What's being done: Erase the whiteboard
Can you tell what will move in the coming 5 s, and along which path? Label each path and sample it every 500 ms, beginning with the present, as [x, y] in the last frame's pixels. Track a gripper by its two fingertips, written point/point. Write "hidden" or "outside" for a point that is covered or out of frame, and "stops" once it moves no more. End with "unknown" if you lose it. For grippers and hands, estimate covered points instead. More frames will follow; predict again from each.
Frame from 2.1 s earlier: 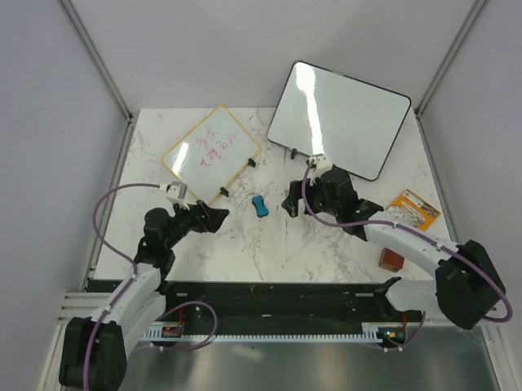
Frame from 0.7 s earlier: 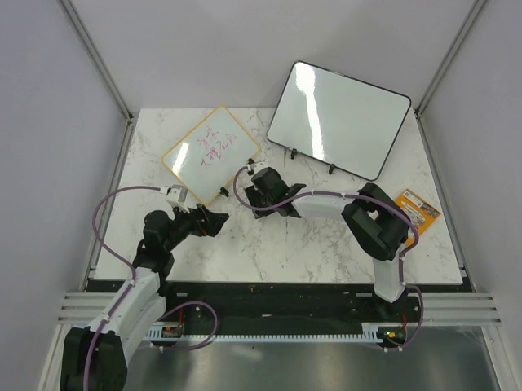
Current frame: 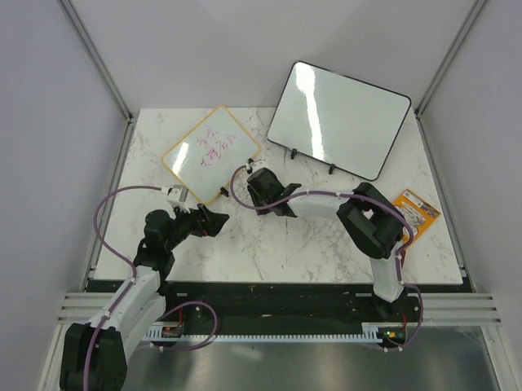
blue eraser: hidden hidden hidden hidden [250, 164] [244, 151] [235, 130] [221, 156] [218, 155] [213, 155] [193, 161]
robot's left gripper: [208, 211]/[227, 215] [207, 211]/[227, 214] [208, 211]/[227, 214] [194, 206]/[215, 204] [171, 204]/[190, 191] [167, 175]/[181, 160] [179, 170]/[190, 161] [184, 166]/[186, 165] stops
robot's right gripper: [256, 206]/[264, 203] [253, 206]/[265, 201] [259, 202]/[264, 200] [259, 201]/[264, 200] [256, 177]/[261, 176] [246, 164]/[250, 162] [235, 134]/[239, 133] [220, 157]/[224, 156] [217, 157]/[221, 155] [213, 156]/[217, 154] [191, 166]/[194, 163]

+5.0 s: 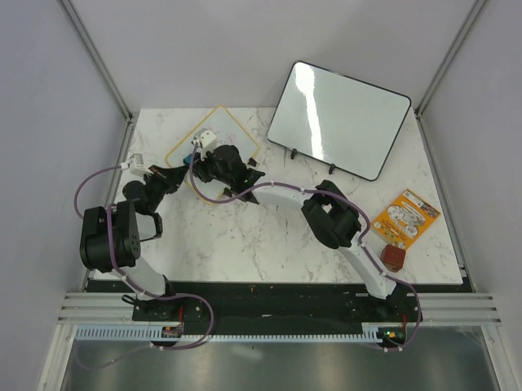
blue eraser: [191, 164] [212, 139] [218, 142] [209, 154] [217, 158] [202, 167] [208, 166] [235, 152] [211, 159] [208, 159] [225, 152]
robot's right gripper: [190, 166]/[194, 163] [209, 141]/[213, 140] [216, 144]/[220, 144] [204, 156]/[209, 156] [216, 160]/[220, 160] [199, 169]/[204, 169] [203, 169]/[208, 168] [237, 152]/[241, 152] [196, 170]/[201, 168] [208, 158]/[213, 158] [222, 153]/[227, 153]

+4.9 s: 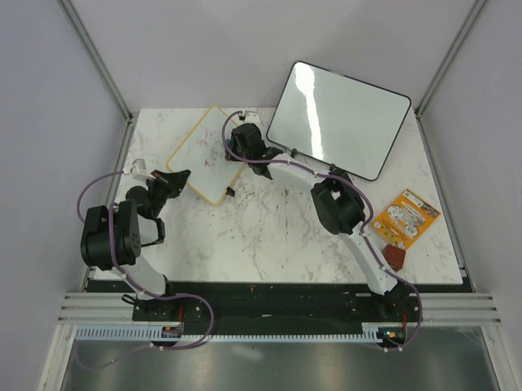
blue eraser: [229, 149] [211, 160] [207, 159] [206, 159] [208, 167] [210, 157] [214, 149] [208, 157] [213, 157] [216, 154] [228, 136]
robot's right gripper: [226, 151]/[231, 151] [206, 164]/[210, 163] [204, 161]/[209, 161] [204, 162]/[209, 162] [205, 170]/[210, 170] [207, 160]/[212, 160] [212, 148]/[217, 148] [196, 169]/[201, 168] [220, 156]/[224, 157] [211, 157]/[216, 157] [222, 137]/[226, 139]

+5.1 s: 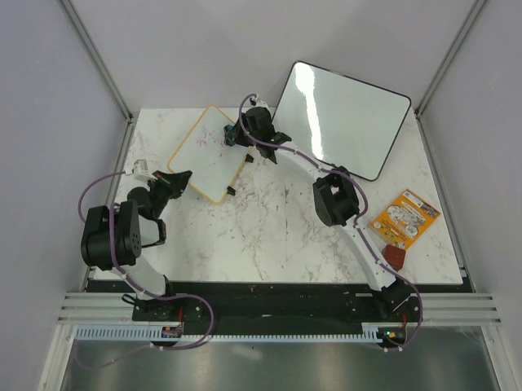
blue eraser: [230, 134] [212, 155] [204, 164] [221, 146] [217, 147] [203, 157] [242, 153] [259, 187] [267, 198] [267, 198] [260, 180]
robot's right gripper: [225, 137]/[229, 138] [210, 158]/[214, 159] [201, 166]/[205, 167] [218, 149]/[222, 150] [216, 148]/[221, 149] [195, 162]/[200, 162] [237, 153]/[241, 154] [254, 190]/[258, 189] [260, 198]/[271, 197] [265, 198]/[270, 197] [259, 181]/[263, 180]

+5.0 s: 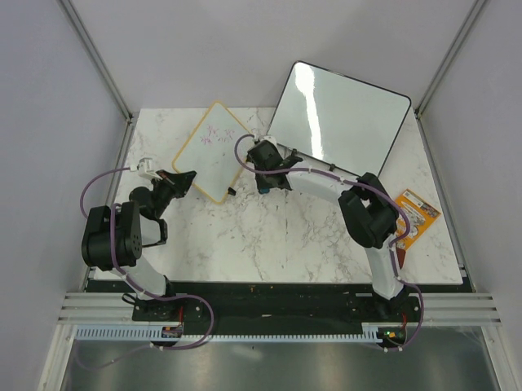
blue eraser: [263, 183] [238, 152] [234, 149] [232, 145] [223, 146] [233, 139] [226, 141] [222, 142] [225, 138] [223, 142] [219, 147]
small yellow-framed whiteboard: [214, 152] [216, 151] [226, 156] stops
robot's left gripper: [195, 172]/[195, 172] [198, 171]/[198, 171] [205, 174]/[205, 174] stops
robot's right gripper: [261, 185]/[266, 184] [234, 150]/[239, 150] [232, 150]/[236, 149] [229, 145]/[233, 144] [219, 148]/[224, 147] [232, 139]/[237, 139] [228, 141]/[233, 140] [219, 144]/[224, 143] [224, 138]/[228, 138] [219, 148]/[224, 148] [215, 150]/[220, 150]

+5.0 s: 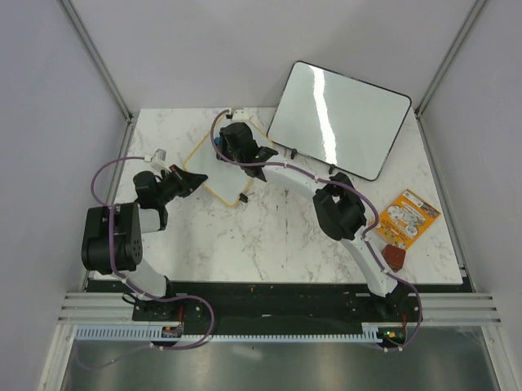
blue eraser: [219, 147] [219, 147] [229, 166] [233, 171] [237, 153] [249, 133] [256, 128] [236, 128] [226, 129] [239, 131] [237, 135]
robot's right gripper: [216, 150]/[220, 150] [215, 150]/[220, 150] [226, 168]/[230, 168] [231, 172]/[235, 173] [235, 154]/[239, 155] [246, 132]/[249, 134] [254, 125]/[257, 127] [225, 126]/[229, 127] [221, 127]/[225, 128] [237, 133]/[240, 135] [235, 135]/[239, 136]

